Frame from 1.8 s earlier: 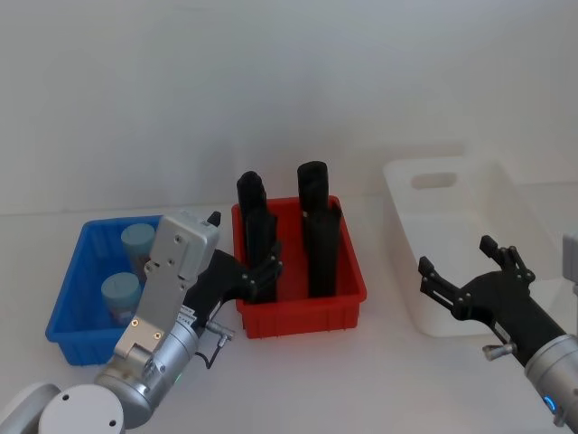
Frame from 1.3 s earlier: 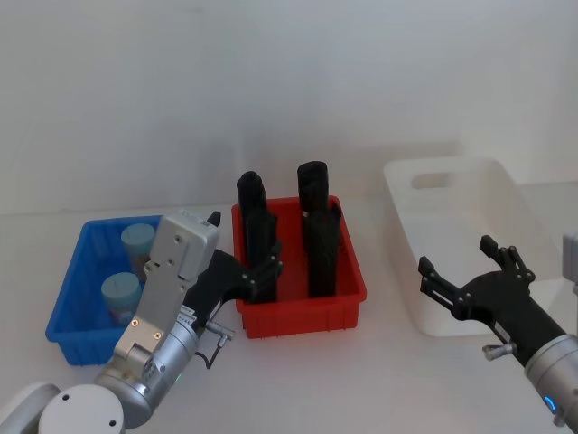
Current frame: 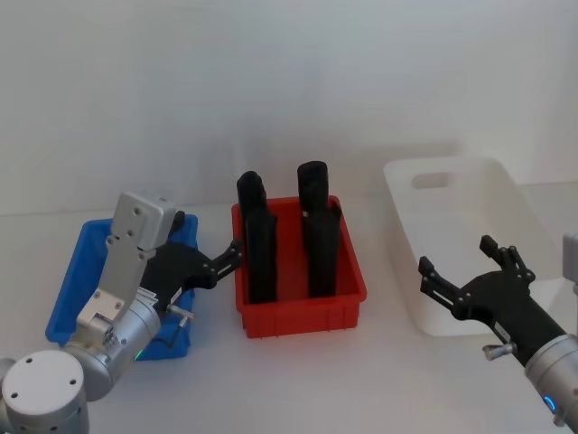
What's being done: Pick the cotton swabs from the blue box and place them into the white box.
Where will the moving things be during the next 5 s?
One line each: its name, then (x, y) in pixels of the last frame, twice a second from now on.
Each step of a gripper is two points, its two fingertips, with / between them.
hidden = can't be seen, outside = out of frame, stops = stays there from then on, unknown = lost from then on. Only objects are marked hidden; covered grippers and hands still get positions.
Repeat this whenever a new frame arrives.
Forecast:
cotton swab jar with blue lid: hidden (124, 299) (124, 299) (124, 299) (124, 299) (125, 298) (126, 286) (144, 262) (182, 245) (224, 238) (243, 237)
robot's left gripper: (181, 219)/(236, 243) (141, 234)/(194, 251) (116, 255)/(168, 268) (100, 271)/(151, 281) (99, 280)/(149, 289) (107, 283)/(141, 289) (103, 270)/(137, 276) (120, 238)/(154, 248) (163, 217)/(195, 231) (214, 207)/(243, 226) (233, 205)/(261, 225)

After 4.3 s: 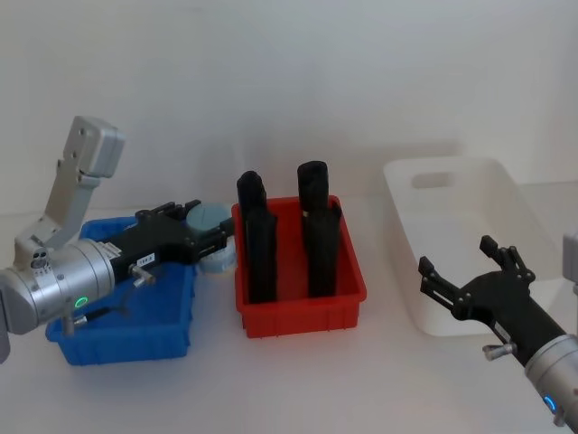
cotton swab jar with blue lid: (212, 239) (241, 237) (246, 237) (251, 237) (253, 237) (253, 237) (253, 237) (254, 233) (251, 232) (251, 233) (283, 233)
robot's left gripper: (195, 210)/(225, 227) (228, 205)/(256, 225) (237, 205)/(265, 225) (240, 204)/(268, 225) (241, 204)/(268, 224) (241, 204)/(268, 224) (241, 204)/(268, 224) (241, 204)/(268, 224) (237, 202)/(272, 228) stops
robot's right gripper: (423, 262)/(482, 241) (423, 262)/(481, 241) (397, 274)/(453, 245) (334, 294)/(383, 252) (290, 288)/(336, 243) (258, 277)/(305, 233) (243, 267)/(289, 227) (239, 256)/(273, 229) (234, 253)/(265, 228) (235, 254)/(265, 229) (265, 250)/(296, 228)

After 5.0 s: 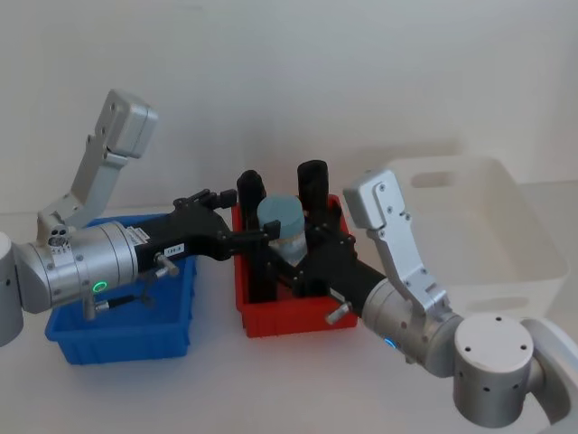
cotton swab jar with blue lid: (283, 233) (355, 225) (429, 219) (448, 227) (473, 267) (489, 297) (493, 301) (494, 301) (495, 301) hidden hidden
robot's left gripper: (233, 200)/(274, 230) (233, 200)/(274, 230) (233, 200)/(274, 230) (233, 200)/(274, 230) (233, 200)/(274, 230) (233, 200)/(274, 230) (233, 200)/(274, 230) (231, 205)/(275, 236) (227, 211)/(277, 243) (222, 216)/(276, 246) (217, 220)/(275, 247)
robot's right gripper: (265, 250)/(296, 228) (331, 239)/(365, 221) (416, 230)/(452, 218) (441, 238)/(475, 228) (430, 247)/(476, 233) (433, 234)/(484, 218) (440, 220)/(493, 204) (437, 231)/(491, 213) (430, 248)/(486, 229) (423, 262)/(482, 241) (423, 262)/(482, 241)

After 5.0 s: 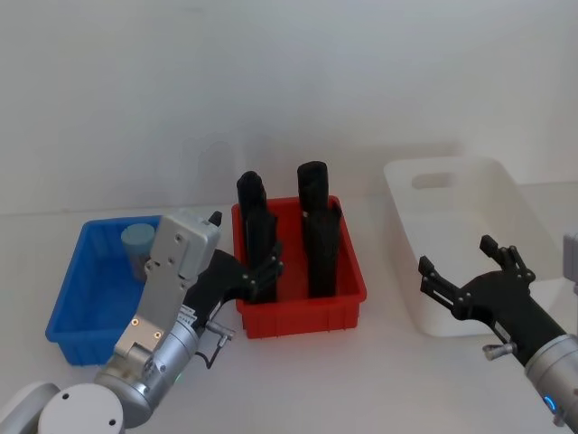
black roll of bags: (322, 252) (322, 252) (322, 252) (322, 252) (322, 252) (322, 252) (323, 250) (326, 236) (329, 222) (354, 190) (407, 177)
robot's right gripper: (423, 262)/(482, 241) (423, 262)/(482, 241) (414, 254)/(468, 231) (373, 248)/(420, 222) (335, 247)/(377, 219) (312, 248)/(351, 219) (297, 247)/(329, 221) (298, 238)/(316, 224) (308, 210)/(327, 197) (336, 169)/(357, 157) (389, 148)/(413, 137)

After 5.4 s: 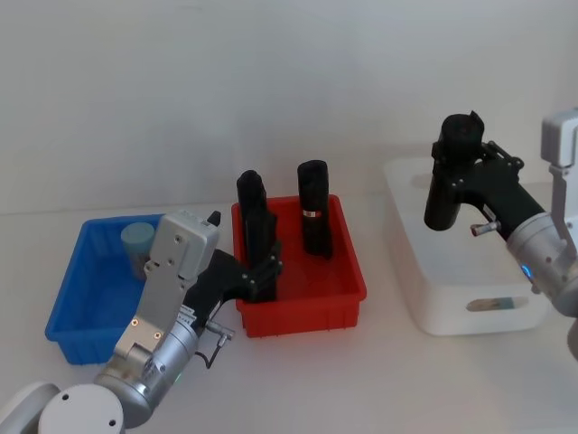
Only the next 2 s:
black roll of bags: (452, 171) (470, 243) (464, 248) (450, 246) (442, 243)
robot's right gripper: (435, 147)/(461, 138) (457, 160)/(495, 149) (453, 169)/(508, 153) stops

